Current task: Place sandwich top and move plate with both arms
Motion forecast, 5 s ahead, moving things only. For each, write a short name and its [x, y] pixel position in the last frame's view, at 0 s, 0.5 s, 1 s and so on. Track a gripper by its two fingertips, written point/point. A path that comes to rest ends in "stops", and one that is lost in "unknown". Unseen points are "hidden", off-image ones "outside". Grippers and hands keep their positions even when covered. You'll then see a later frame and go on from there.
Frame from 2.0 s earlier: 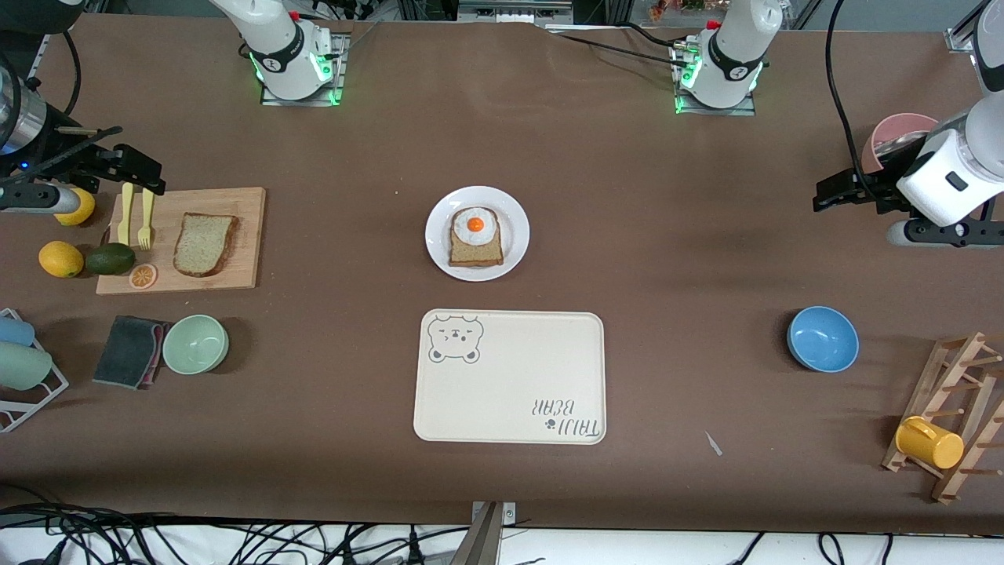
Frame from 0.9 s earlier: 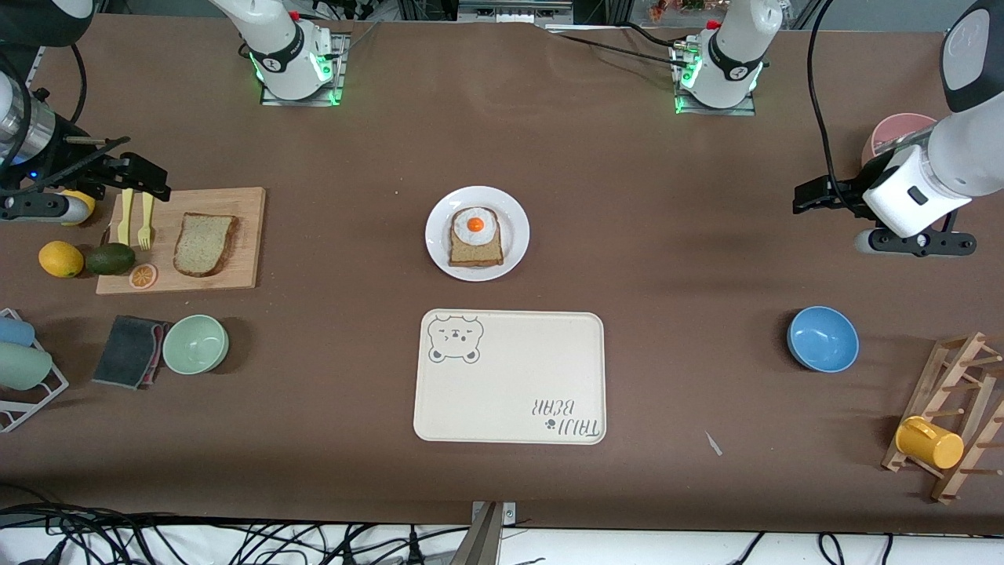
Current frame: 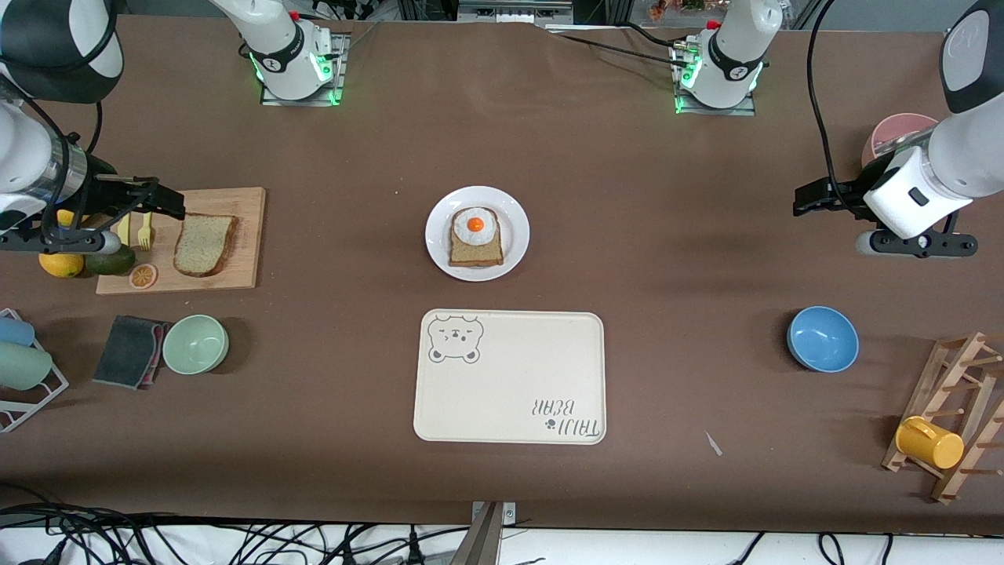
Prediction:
robot's left gripper: [796, 209]/[853, 213] [792, 210]/[848, 213] [784, 209]/[839, 214] [799, 209]/[857, 213] [803, 215]/[863, 219] [810, 216]/[870, 219] [814, 226]/[875, 229] [814, 214]/[874, 216] [816, 209]/[876, 212] [808, 208]/[866, 211] [808, 208]/[866, 211]
robot's right gripper: [122, 212]/[180, 213] [120, 213]/[179, 215] [125, 214]/[182, 215] [145, 240]/[197, 241] [183, 247]/[226, 249] [193, 250]/[226, 252] [205, 249]/[231, 251] [216, 248]/[221, 248] [208, 243]/[211, 244] [250, 244]/[252, 244] [344, 240]/[346, 241]

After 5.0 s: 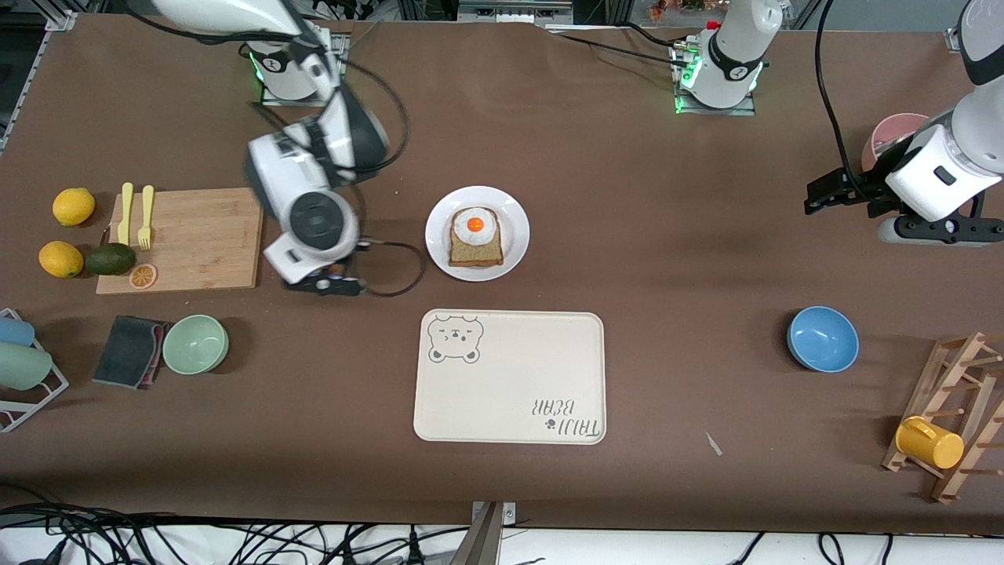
plain bread slice: hidden [422, 224] [469, 220] [474, 226] hidden [475, 228] stops
robot's left gripper: [808, 208]/[866, 211] [818, 212]/[876, 214] [819, 214]/[877, 215] [821, 215]/[878, 216] [821, 215]/[879, 216] [813, 221]/[872, 223] [790, 228]/[845, 232] [743, 256]/[791, 262] [688, 275]/[730, 281] [632, 274]/[670, 280] [590, 256]/[621, 267]
robot's right gripper: [335, 242]/[338, 243] [443, 217]/[445, 217] [485, 216]/[487, 217] [489, 224]/[495, 226] [468, 236]/[505, 244] [388, 246]/[438, 245] [260, 262]/[315, 257] [138, 225]/[198, 222] [92, 179]/[153, 176] stops

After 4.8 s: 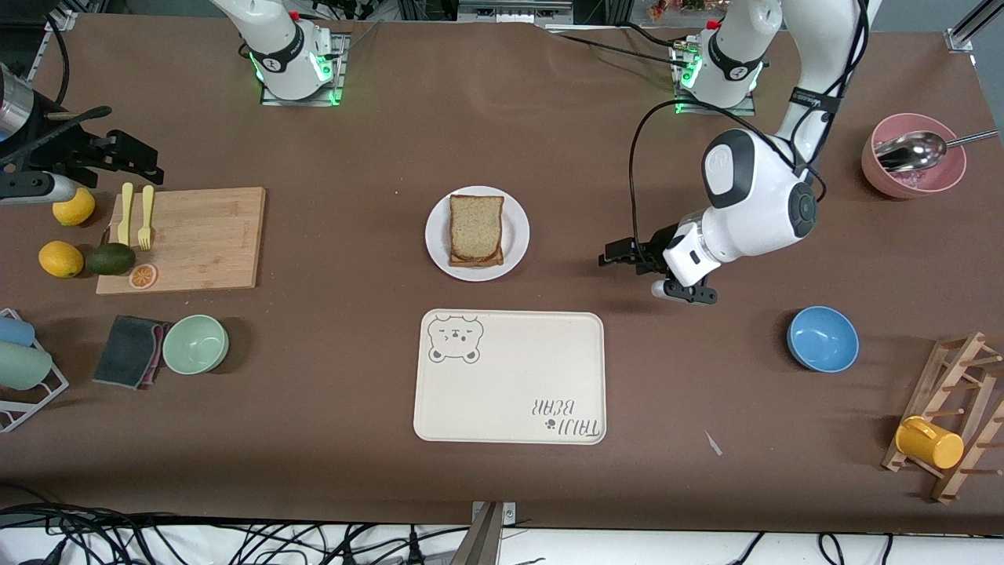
robot's left gripper: [599, 261]/[632, 269] [570, 249]/[598, 260] [537, 240]/[561, 249] [514, 232]/[535, 239] [511, 231]/[525, 236] [512, 230]/[525, 236] [514, 233]/[521, 236] [512, 230]/[517, 232] stops

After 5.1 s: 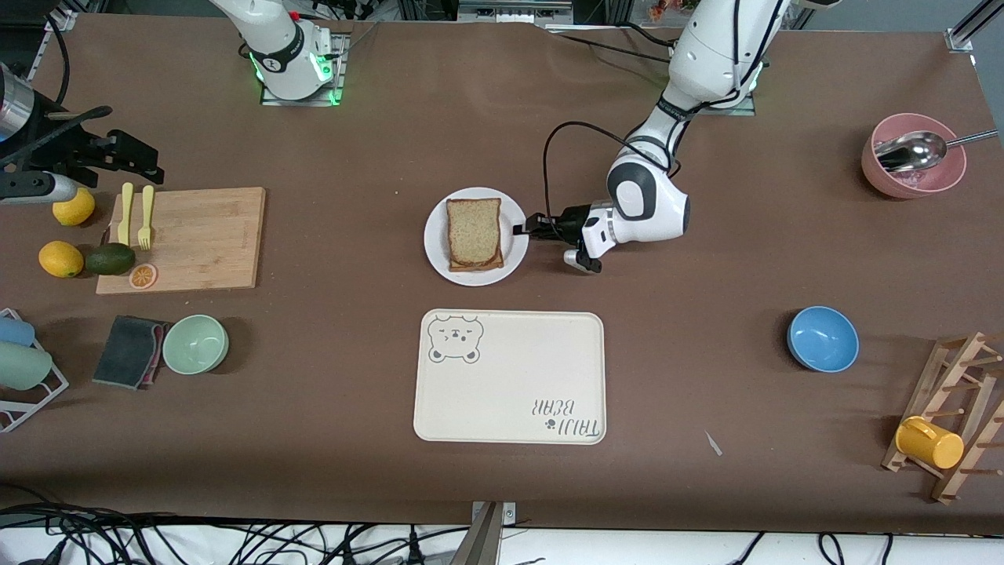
plain bread slice: [474, 231] [479, 246] [483, 268] [486, 302] [489, 336] [493, 357] [498, 367] stops
white plate: [475, 237] [480, 251] [485, 272] [488, 306] [492, 340] [496, 360] [501, 371] stops
bread slice with fried egg: [475, 242] [480, 256] [485, 277] [489, 312] [494, 346] [497, 367] [503, 376] stops
robot's left gripper: [513, 231]/[514, 231] [511, 234]/[512, 234] [526, 268]/[527, 268] [540, 311]/[541, 311] [533, 337]/[533, 337] [532, 343]/[533, 343] [536, 353]/[537, 353] [531, 353]/[533, 353] [530, 353]/[544, 354] [549, 354]/[564, 358] [582, 331]/[603, 337]

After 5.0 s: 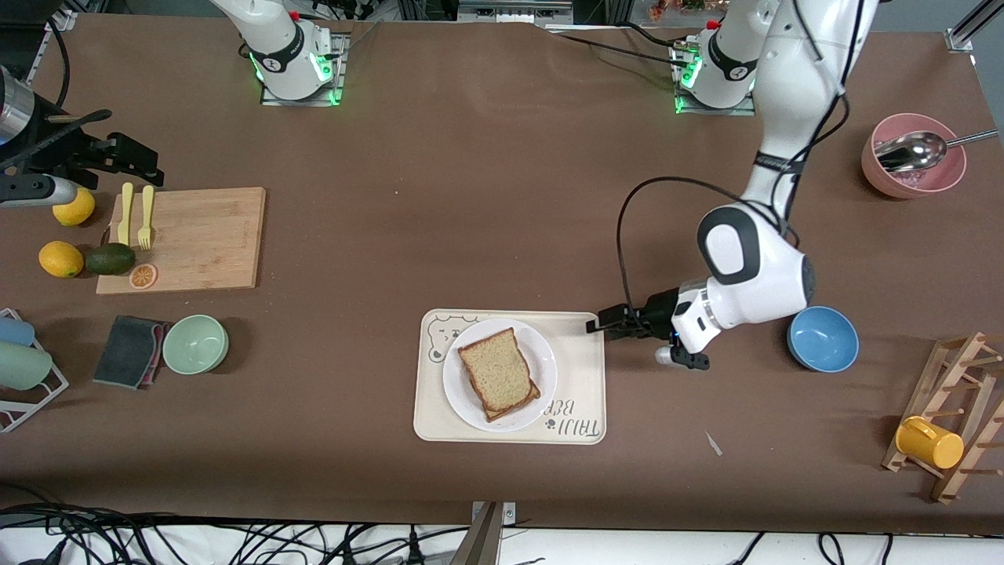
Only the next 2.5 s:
robot's left gripper: [586, 328]/[607, 334] [625, 290]/[652, 299] [691, 239]/[734, 252] [752, 210]/[806, 222] [777, 209]/[836, 220] [792, 206]/[853, 216]
robot's right gripper: [98, 183]/[158, 180] [98, 183]/[158, 181] [98, 183]/[158, 181] [94, 187]/[154, 185] [90, 193]/[150, 191] [92, 203]/[152, 201]

